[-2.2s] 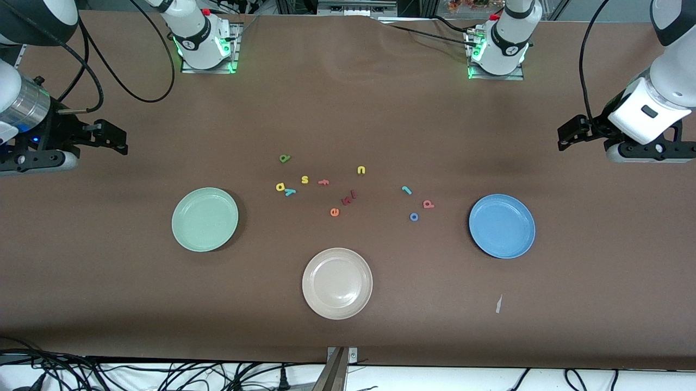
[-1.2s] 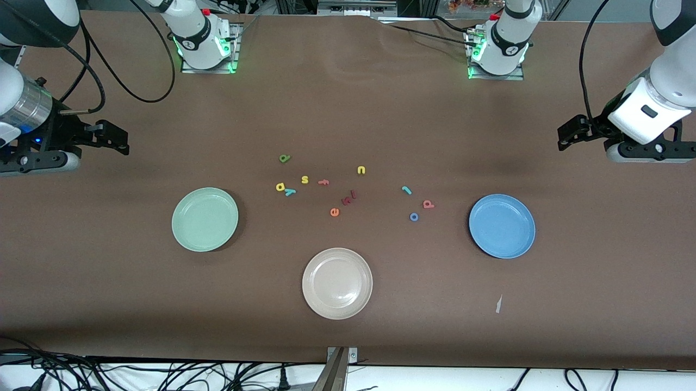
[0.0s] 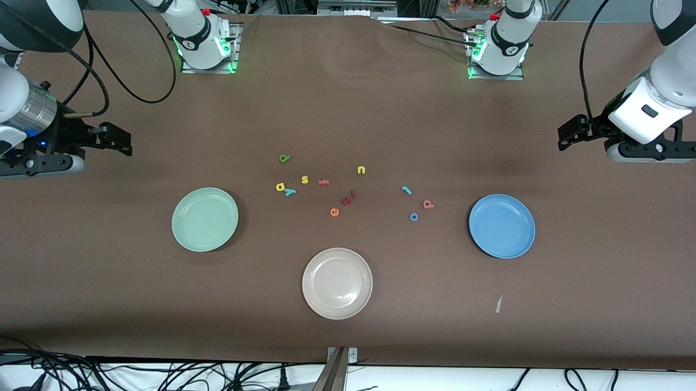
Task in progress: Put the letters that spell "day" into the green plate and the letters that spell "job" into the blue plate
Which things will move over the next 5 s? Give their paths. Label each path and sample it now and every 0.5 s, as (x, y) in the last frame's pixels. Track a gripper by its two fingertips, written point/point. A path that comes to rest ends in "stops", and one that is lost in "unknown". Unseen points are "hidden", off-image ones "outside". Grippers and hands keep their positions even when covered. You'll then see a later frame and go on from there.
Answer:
robot's left gripper: (561, 146)/(603, 147) (563, 146)/(605, 147) (563, 146)/(606, 147) (563, 147)/(606, 147) (561, 146)/(604, 147) (561, 146)/(603, 147) (561, 146)/(603, 147) (558, 144)/(600, 145) (542, 146)/(583, 148) (500, 160)/(537, 166) (446, 189)/(478, 199)
robot's right gripper: (86, 156)/(129, 152) (87, 156)/(130, 152) (88, 156)/(131, 152) (103, 156)/(145, 151) (104, 158)/(146, 153) (108, 154)/(149, 148) (125, 158)/(164, 152) (161, 166)/(199, 160) (159, 165)/(196, 160) (185, 172)/(221, 168) (238, 173)/(270, 173)

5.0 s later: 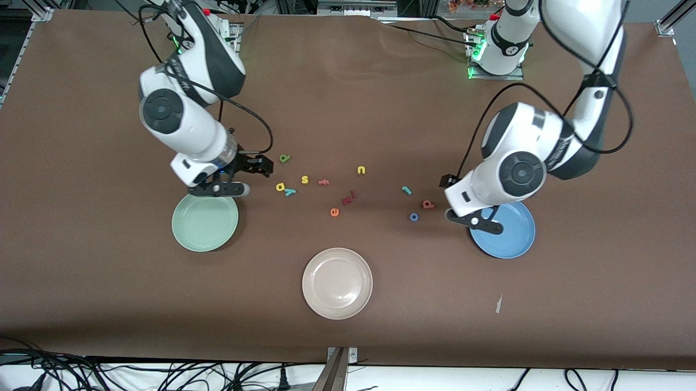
green letter d: (285, 159) (285, 159) hidden hidden hidden hidden hidden hidden hidden (253, 173) hidden
blue letter o: (413, 217) hidden hidden hidden hidden hidden hidden hidden hidden (482, 227) hidden
robot's left gripper: (450, 186)/(483, 196) (415, 213)/(443, 224) (404, 214)/(430, 224) (405, 215)/(425, 223) (405, 212)/(419, 218) (427, 216)/(435, 219) (487, 222)/(495, 226) (483, 216)/(500, 227) (451, 211)/(480, 218) (412, 207)/(440, 204) (415, 206)/(433, 204)
robot's right gripper: (234, 174)/(266, 174) (263, 162)/(293, 159) (273, 165)/(300, 157) (277, 162)/(302, 152) (277, 158)/(301, 147) (279, 158)/(297, 150) (280, 160)/(294, 153) (282, 160)/(293, 155) (279, 163)/(290, 159) (256, 172)/(268, 168) (207, 194)/(219, 189)

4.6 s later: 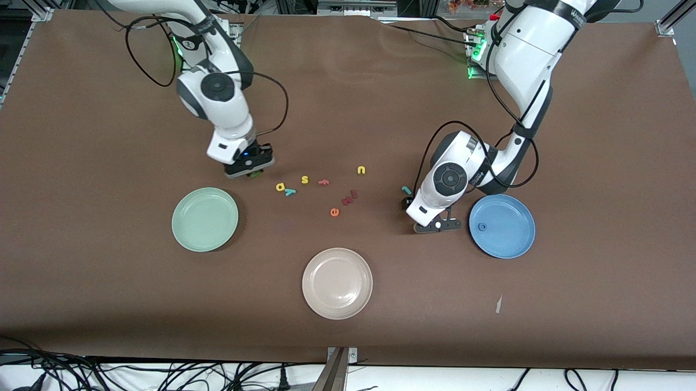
green letter d: (253, 173) hidden hidden hidden hidden hidden (194, 212) stops
robot's left gripper: (411, 206)/(438, 204) (416, 206)/(432, 204) (426, 205)/(436, 204) (466, 211)/(477, 211) (494, 214)/(508, 217) (456, 208)/(486, 209) (406, 199)/(432, 188) (398, 197)/(413, 188) (405, 193)/(407, 191) (435, 196)/(438, 194) (501, 214)/(505, 214)
robot's right gripper: (249, 174)/(261, 170) (200, 197)/(213, 193) (185, 212)/(209, 204) (227, 205)/(255, 196) (266, 189)/(292, 180) (264, 191)/(289, 181) (267, 190)/(291, 180) (271, 188)/(287, 181) (273, 188)/(286, 182) (275, 188)/(284, 184) (268, 194)/(276, 191)

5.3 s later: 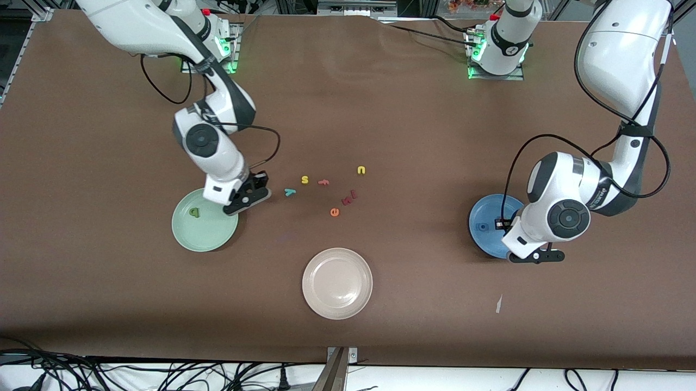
robot's left gripper: (509, 224)/(513, 224) (502, 230)/(526, 230) (516, 225)/(554, 226) (549, 200)/(593, 198) (567, 151)/(612, 150) (551, 139)/(595, 139) (546, 137)/(589, 137) (551, 139)/(594, 140) (556, 137)/(599, 137) (556, 137)/(600, 137) (564, 136)/(607, 135)
robot's right gripper: (249, 198)/(256, 194) (209, 204)/(219, 199) (224, 205)/(244, 195) (277, 197)/(298, 188) (281, 196)/(301, 190) (285, 194)/(305, 188) (285, 196)/(300, 192) (287, 196)/(299, 193) (270, 200)/(281, 197) (225, 207)/(235, 202) (193, 217)/(216, 207)

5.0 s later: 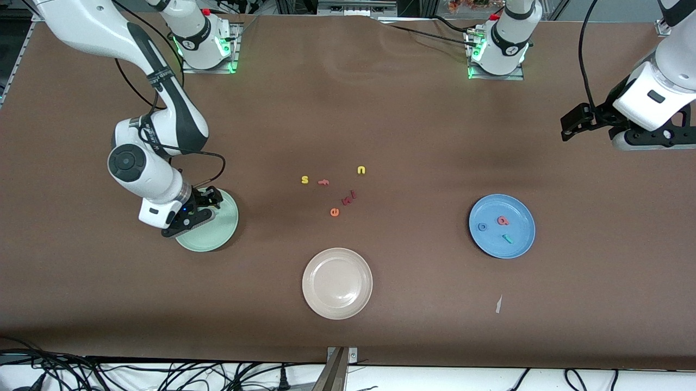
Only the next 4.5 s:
robot's right gripper: (193, 218)/(217, 207) (176, 201)/(208, 196) (138, 161)/(177, 159) (137, 170)/(175, 168) (130, 166)/(169, 165) (129, 163)/(168, 162) (129, 163)/(168, 162) (126, 163)/(165, 161) (123, 162)/(163, 160) (118, 157)/(159, 155)

